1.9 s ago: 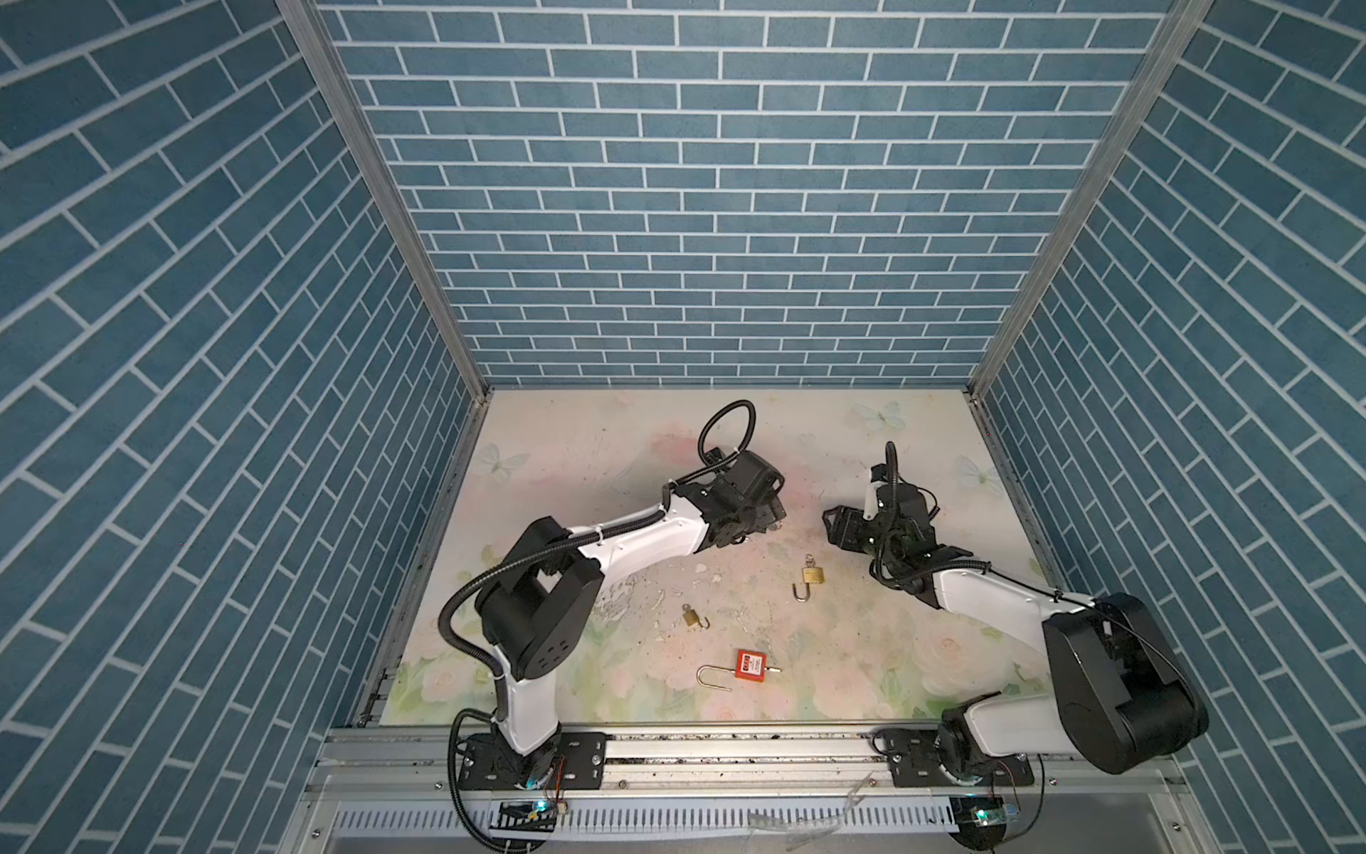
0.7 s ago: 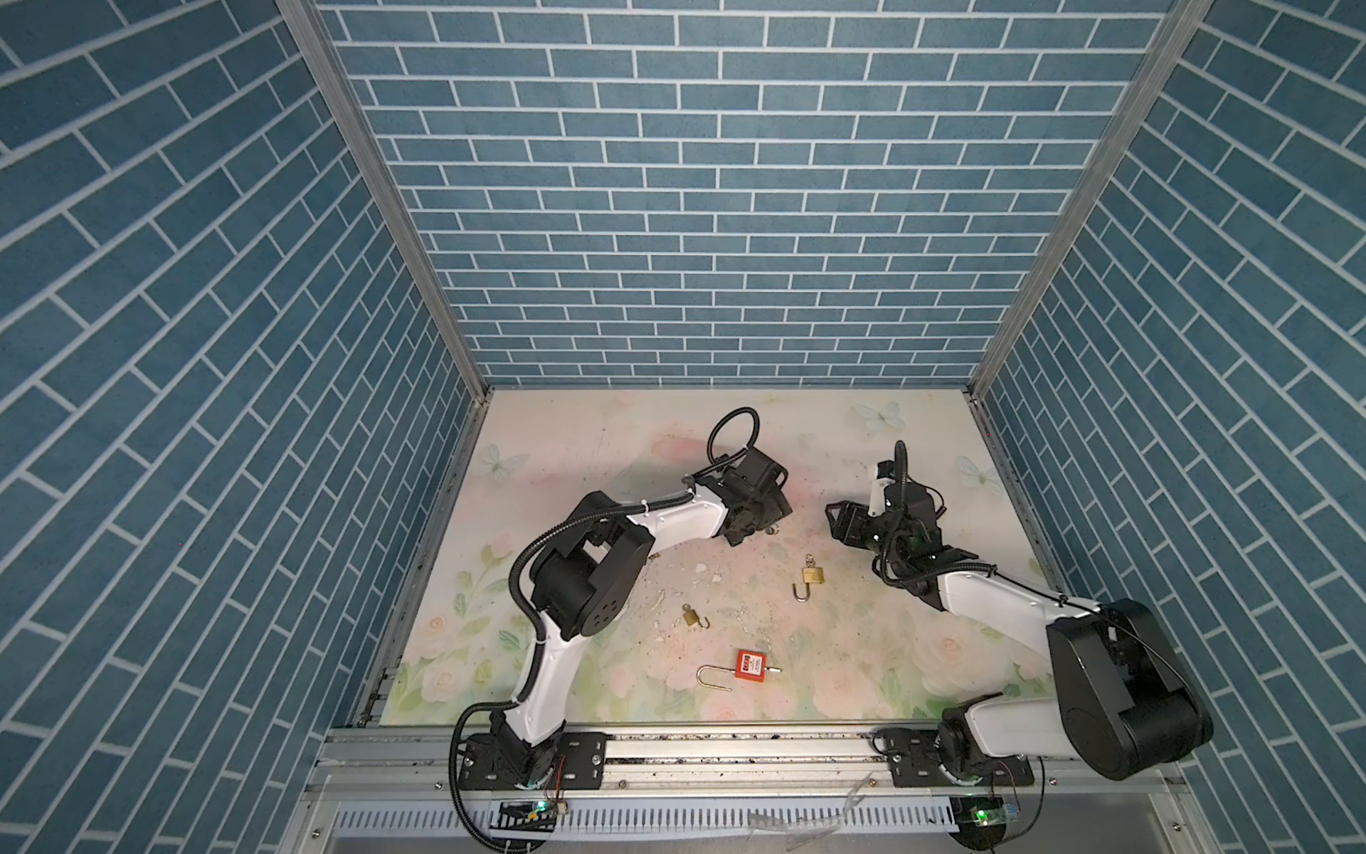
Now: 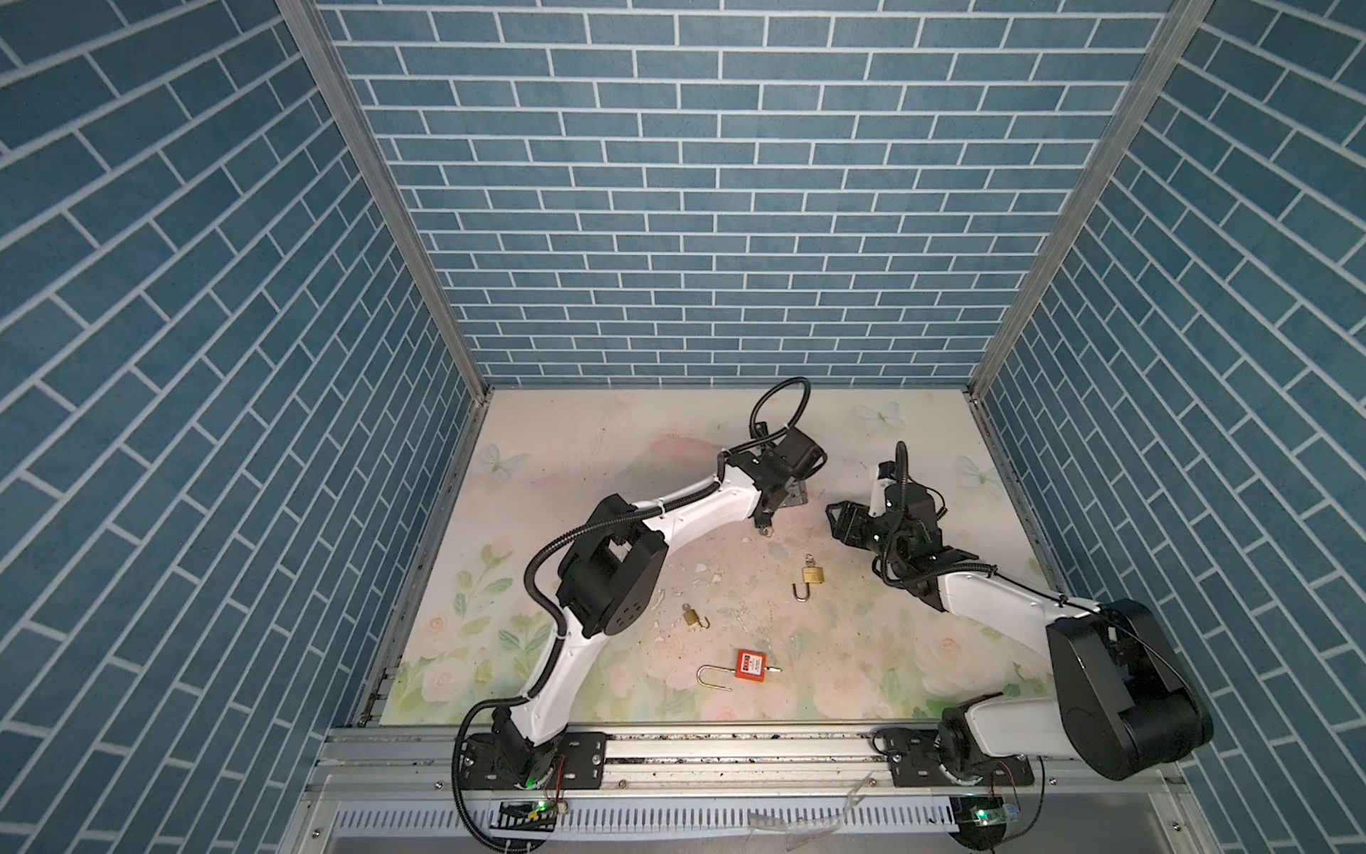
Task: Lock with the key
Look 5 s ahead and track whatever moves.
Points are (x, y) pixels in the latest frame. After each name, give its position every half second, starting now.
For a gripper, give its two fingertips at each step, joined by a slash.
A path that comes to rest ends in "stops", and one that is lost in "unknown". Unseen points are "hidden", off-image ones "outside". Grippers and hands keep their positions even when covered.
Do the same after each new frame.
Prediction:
robot's left gripper: (751, 491)/(790, 485) (753, 503)/(791, 504) (751, 507)/(784, 508) (751, 512)/(777, 513) (750, 514)/(776, 514) (752, 518)/(775, 517) (749, 521)/(768, 521) (750, 520)/(766, 519) (753, 507)/(769, 515) (758, 547)/(763, 567) (757, 548)/(759, 568)
robot's right gripper: (828, 508)/(854, 515) (829, 511)/(854, 517) (830, 510)/(854, 517) (830, 509)/(854, 516) (829, 509)/(853, 516) (828, 509)/(852, 516) (828, 509)/(851, 517) (828, 509)/(851, 517) (846, 489)/(868, 496) (837, 485)/(854, 479) (776, 529)/(792, 517)

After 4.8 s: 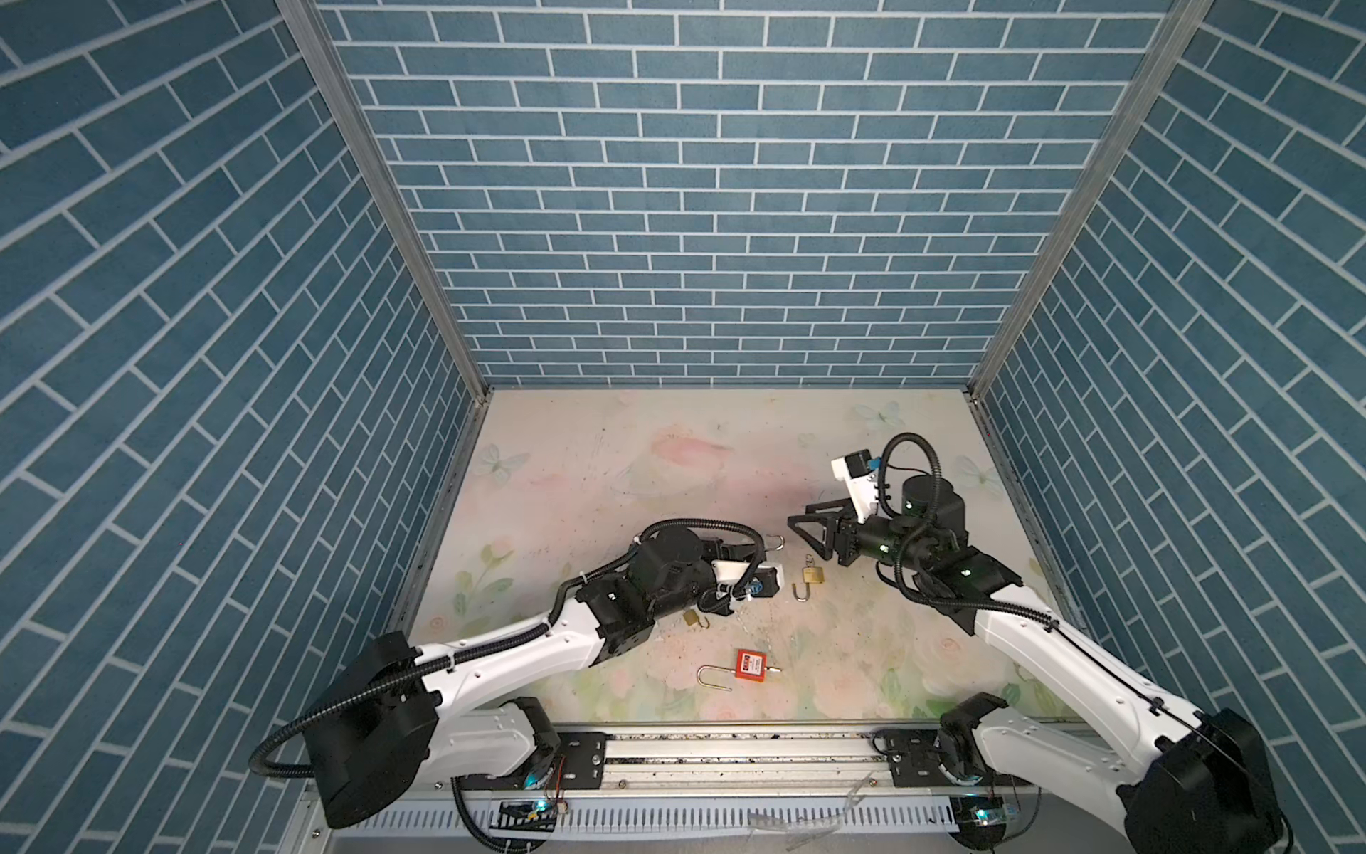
small black padlock: (768, 547) (764, 551) (763, 554) (763, 557) (763, 556) (764, 550) (763, 546) (762, 543) (759, 534) (750, 514) (706, 492)
robot's left gripper: (758, 548)/(761, 568) (754, 547)/(756, 567) (754, 545)/(756, 565) (755, 551)/(758, 572) (755, 553)/(757, 573) (750, 535)/(755, 554) (747, 535)/(753, 553) (744, 539)/(751, 557) (742, 539)/(751, 556) (744, 512)/(760, 523) (701, 504)/(712, 497)
robot's right gripper: (790, 519)/(807, 509) (773, 537)/(788, 527) (791, 529)/(806, 522) (777, 555)/(785, 545) (775, 557)/(775, 557) (767, 541)/(768, 541) (758, 540)/(759, 539) (753, 542)/(753, 542) (751, 539)/(752, 539) (799, 497)/(813, 485) (769, 540)/(781, 527)

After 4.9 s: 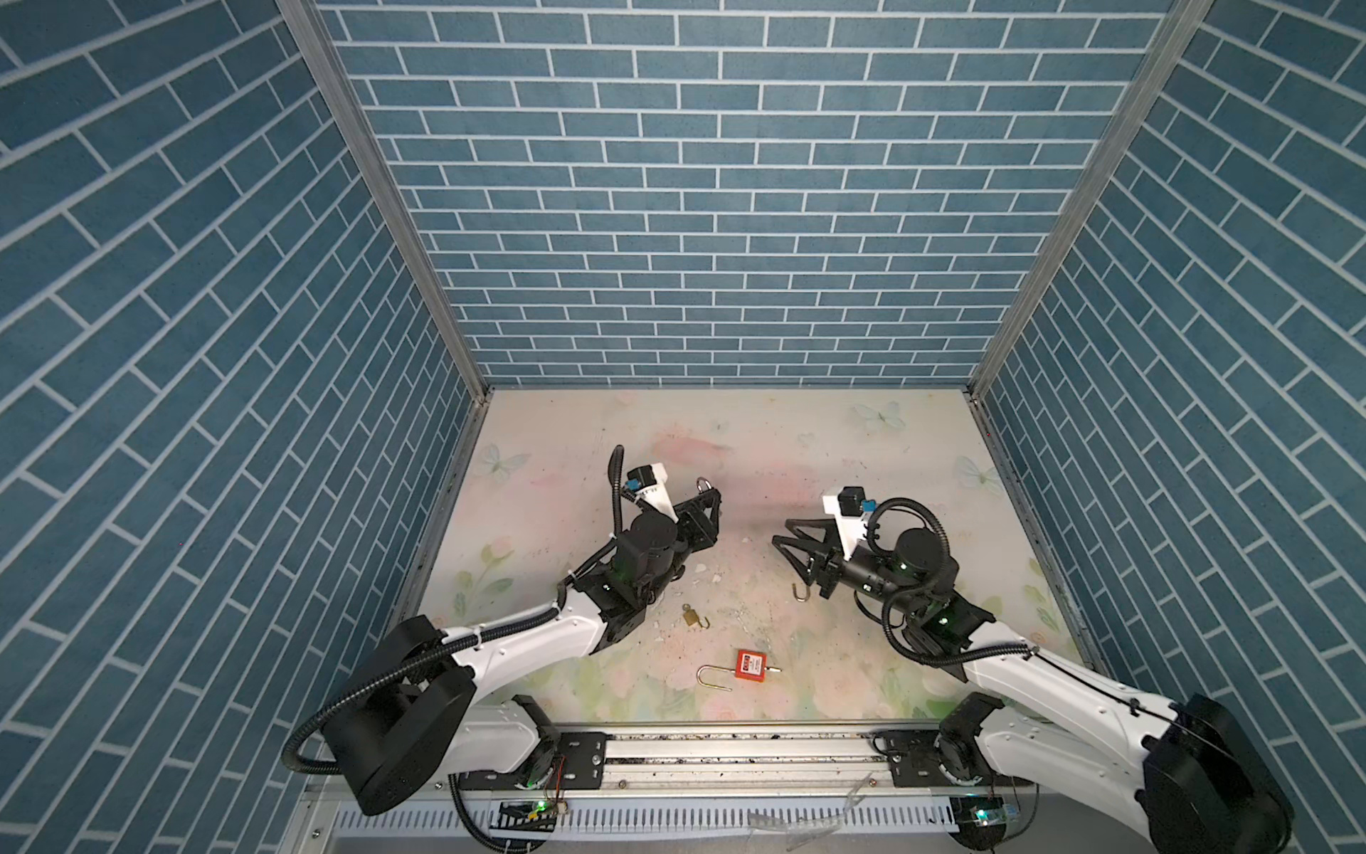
small black padlock: (706, 491) (701, 502) (698, 508) (697, 508) (679, 501) (647, 487) hidden hidden hidden hidden hidden
robot's left gripper: (705, 498)/(718, 493) (697, 512)/(703, 502) (695, 512)/(701, 501) (694, 512)/(699, 501) (689, 511)/(694, 499) (652, 483)/(661, 471) (674, 521)/(690, 519) (676, 522)/(692, 523) (681, 519)/(696, 523) stops
robot's right gripper: (775, 537)/(787, 523) (736, 520)/(746, 510) (710, 521)/(717, 514) (707, 520)/(708, 519) (707, 521)/(708, 521) (728, 533)/(729, 533) (745, 526)/(746, 526) stops

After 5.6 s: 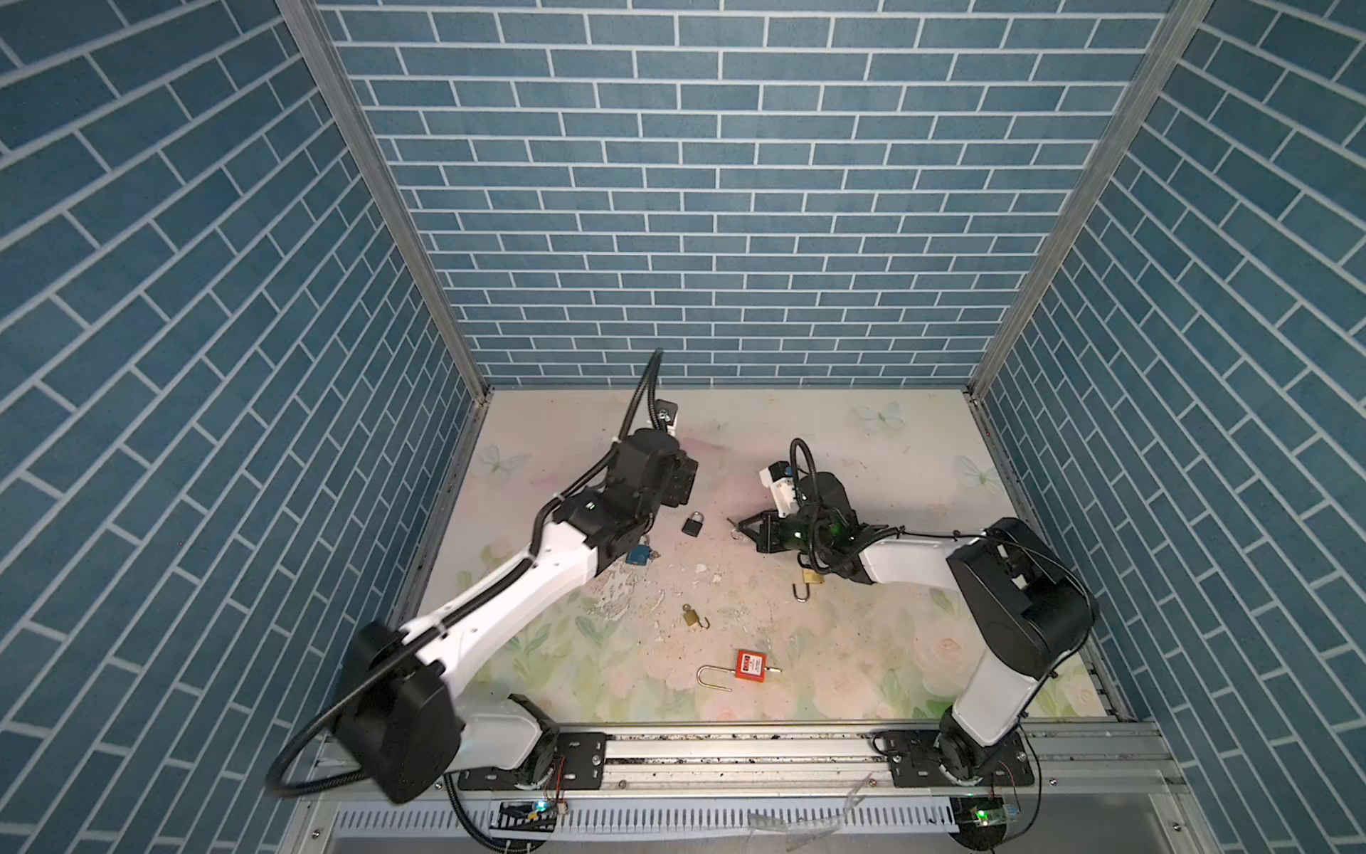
robot's left gripper: (636, 446)/(683, 459) (607, 454)/(659, 467) (609, 450)/(662, 463) (611, 450)/(664, 463) (611, 449)/(664, 464) (611, 449)/(664, 464) (600, 451)/(654, 460) (588, 475)/(641, 468) (639, 566)/(690, 564) (617, 606)/(665, 596) (601, 599)/(645, 584)
robot's right gripper: (740, 525)/(740, 525) (720, 522)/(721, 522) (715, 523)/(716, 523) (713, 524)/(714, 525) (708, 525)/(713, 526) (702, 527)/(707, 528) (706, 515)/(720, 517) (754, 499)/(772, 496) (766, 578)/(786, 571) (734, 664)/(753, 639) (738, 680)/(754, 652)

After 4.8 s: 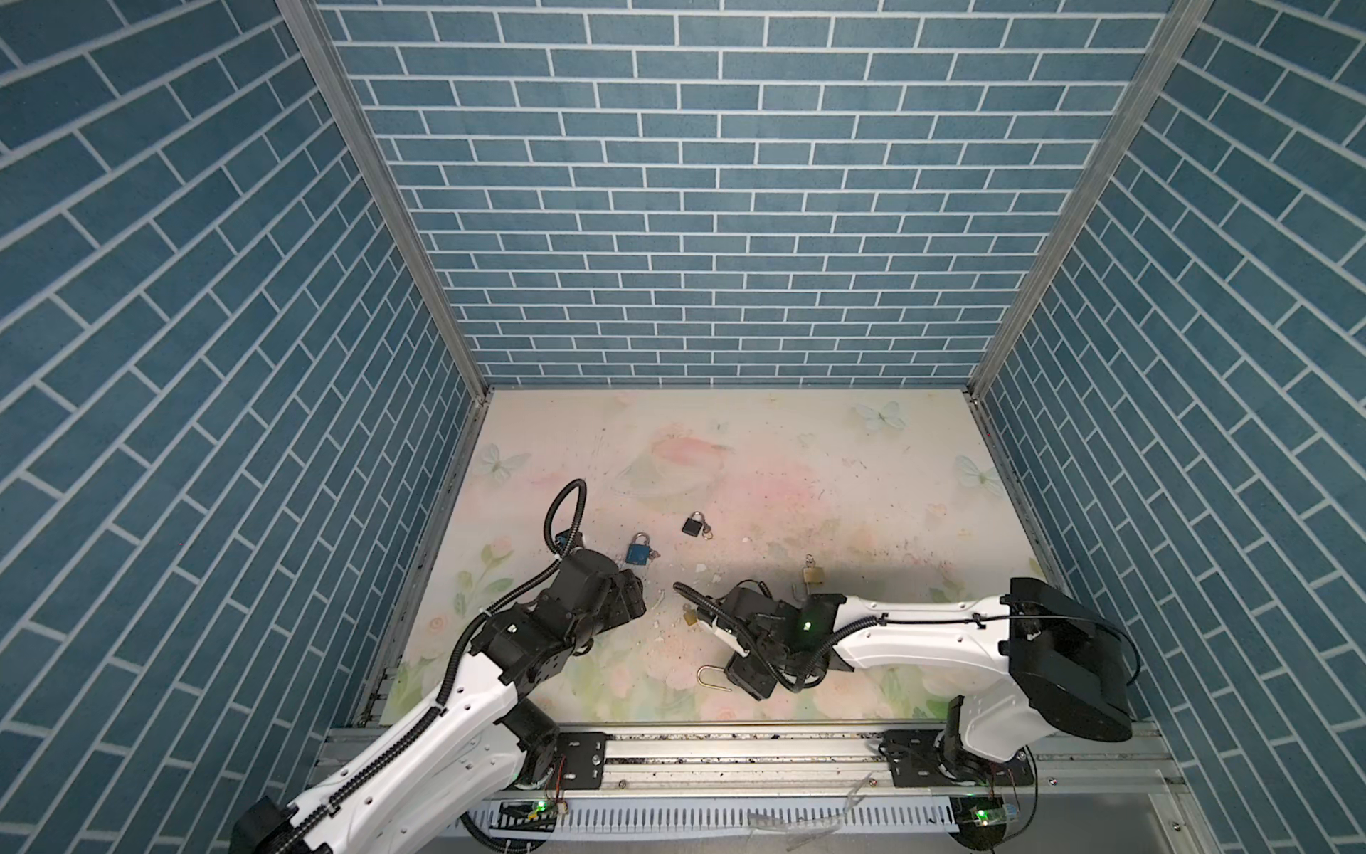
red padlock with long shackle: (741, 668) (738, 668) (768, 615) (765, 612) (768, 619) hidden (762, 630) hidden hidden hidden hidden
robot's left gripper: (596, 601)/(640, 584) (604, 598)/(648, 583) (598, 586)/(641, 562) (614, 577)/(659, 560) (622, 567)/(668, 559) (622, 563)/(667, 556) (640, 590)/(688, 588) (716, 639)/(766, 635) (743, 646)/(785, 640) (743, 642)/(776, 639) (751, 634)/(773, 634)
robot's right gripper: (732, 679)/(748, 650) (742, 676)/(754, 657) (766, 624)/(784, 615) (765, 619)/(786, 616) (773, 628)/(794, 627) (752, 634)/(774, 632) (776, 574)/(813, 579) (855, 572)/(891, 589) stops

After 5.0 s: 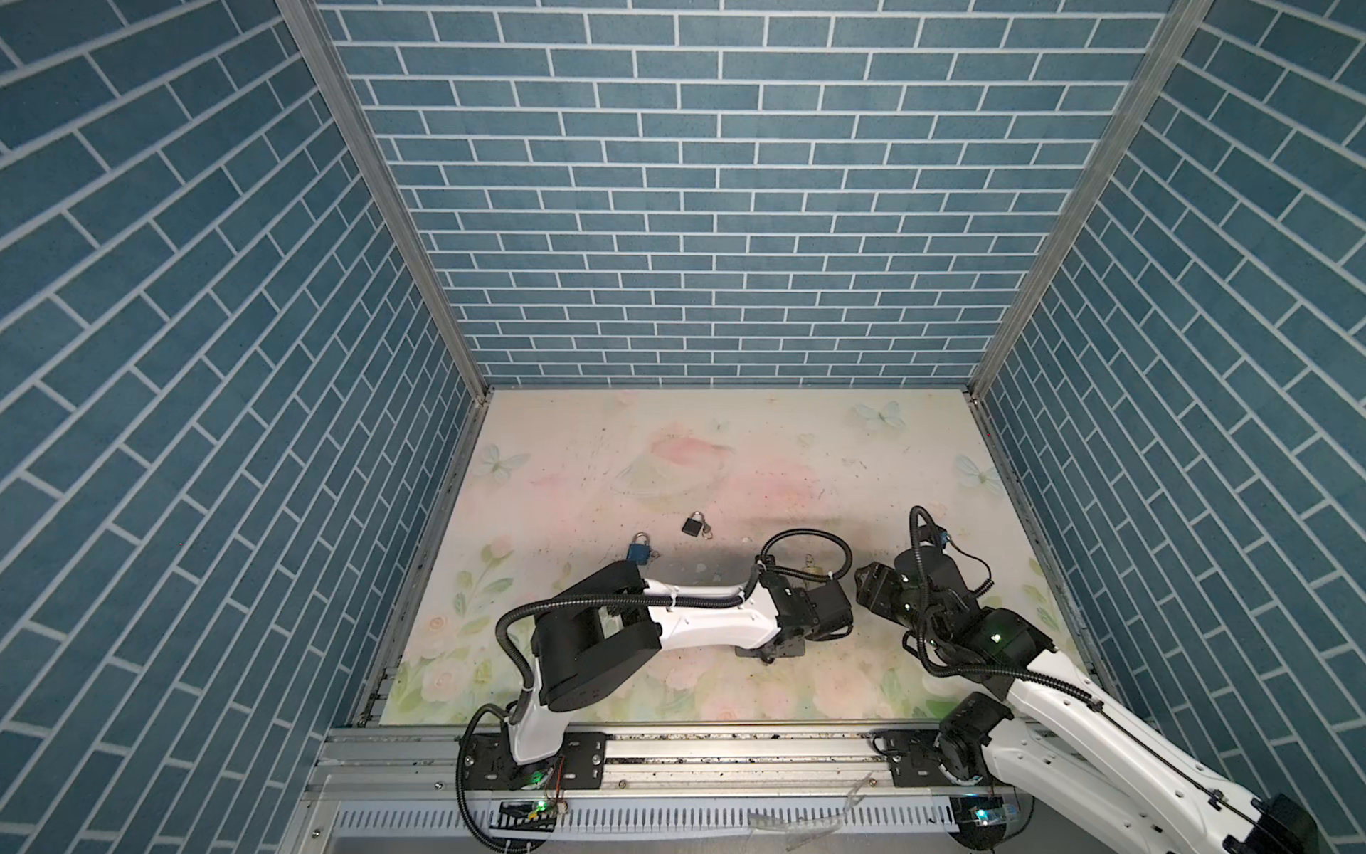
red padlock with long shackle: hidden hidden (728, 551) (731, 552) (733, 553) (734, 556) (735, 562) (739, 560) (756, 535) (756, 493) (753, 476)
robot's left gripper: (751, 634)/(773, 634) (734, 552)/(751, 571) (717, 549)/(723, 574) (731, 557)/(734, 583) (728, 543)/(733, 567) (723, 540)/(728, 564) (725, 559)/(728, 584) (736, 559)/(740, 584) (753, 527)/(764, 552) (743, 494)/(763, 510) (744, 479)/(766, 493)
robot's right gripper: (858, 573)/(892, 588) (851, 514)/(883, 521) (795, 550)/(814, 541) (764, 560)/(775, 552) (767, 548)/(768, 547) (757, 543)/(758, 543) (758, 559)/(759, 559) (760, 560)/(761, 560) (793, 519)/(804, 513) (796, 504)/(814, 495) (761, 503)/(778, 494)

